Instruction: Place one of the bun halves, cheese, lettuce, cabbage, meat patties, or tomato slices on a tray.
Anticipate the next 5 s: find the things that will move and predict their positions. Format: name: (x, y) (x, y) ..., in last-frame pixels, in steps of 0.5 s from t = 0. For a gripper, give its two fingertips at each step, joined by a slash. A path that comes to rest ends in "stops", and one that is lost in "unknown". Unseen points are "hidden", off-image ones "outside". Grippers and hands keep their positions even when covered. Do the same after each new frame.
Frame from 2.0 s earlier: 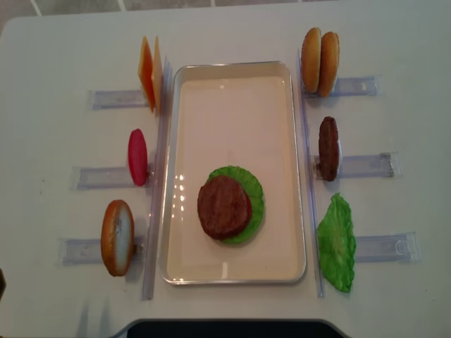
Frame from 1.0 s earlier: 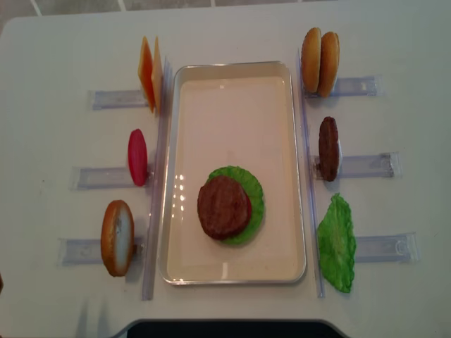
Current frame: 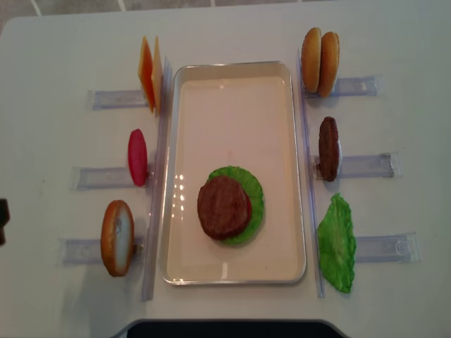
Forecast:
black robot gripper: outside (21, 114)/(41, 110) (45, 84)/(66, 80) (69, 54)/(92, 51) (93, 24)/(117, 21) (138, 37)/(162, 36) (141, 50)/(165, 50) (146, 62)/(169, 62) (148, 68)/(170, 68) (150, 73)/(172, 74) (152, 76)/(168, 77)

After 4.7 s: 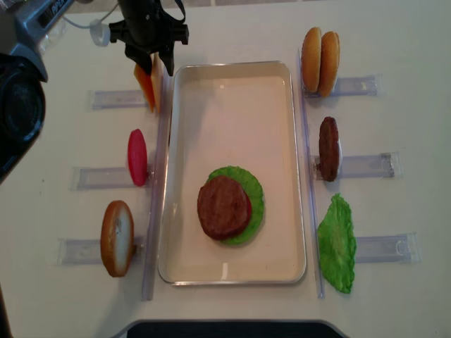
orange cheese slice: (157, 75) (156, 76) (156, 77) (151, 59) (142, 17) (121, 63) (121, 144) (186, 155) (231, 163) (215, 183) (220, 191)
black robot gripper: (150, 75)/(172, 76) (154, 77)/(166, 78) (156, 77)/(161, 78) (150, 56)/(155, 57) (139, 9)/(144, 10) (117, 57)/(122, 56) (117, 152)/(122, 151) (181, 162)/(185, 160) (223, 167)/(227, 163) (206, 187)/(209, 183) (212, 193)/(215, 189)

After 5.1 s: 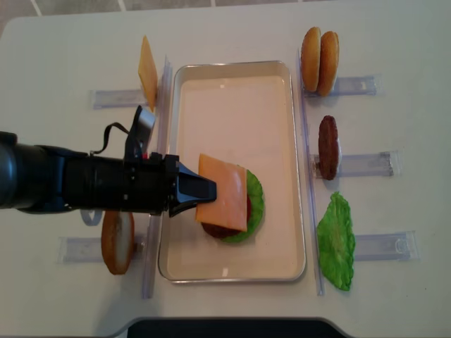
orange cheese slice: (222, 193) (223, 194) (223, 196) (215, 196) (204, 191) (202, 191) (204, 191) (207, 180) (216, 181) (220, 185) (218, 194)
black robot gripper: (214, 194)/(216, 191) (216, 195)/(218, 192) (215, 196)/(218, 192) (204, 202)/(212, 187) (192, 196)/(201, 179) (190, 194)/(196, 184) (193, 192)/(196, 187) (196, 183)/(198, 179) (204, 184)/(207, 180) (208, 189)/(211, 185) (204, 202)/(212, 191)

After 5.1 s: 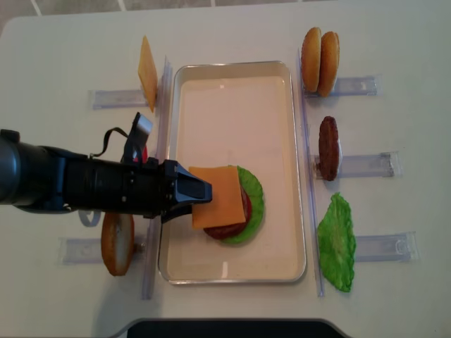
black robot gripper: (203, 206)/(212, 192) (198, 206)/(213, 188) (192, 211)/(208, 195) (188, 208)/(203, 194) (181, 192)/(197, 180) (156, 148)/(175, 141) (102, 143)/(121, 141) (44, 144)/(63, 146) (0, 182)/(14, 182) (0, 293)/(4, 291) outside

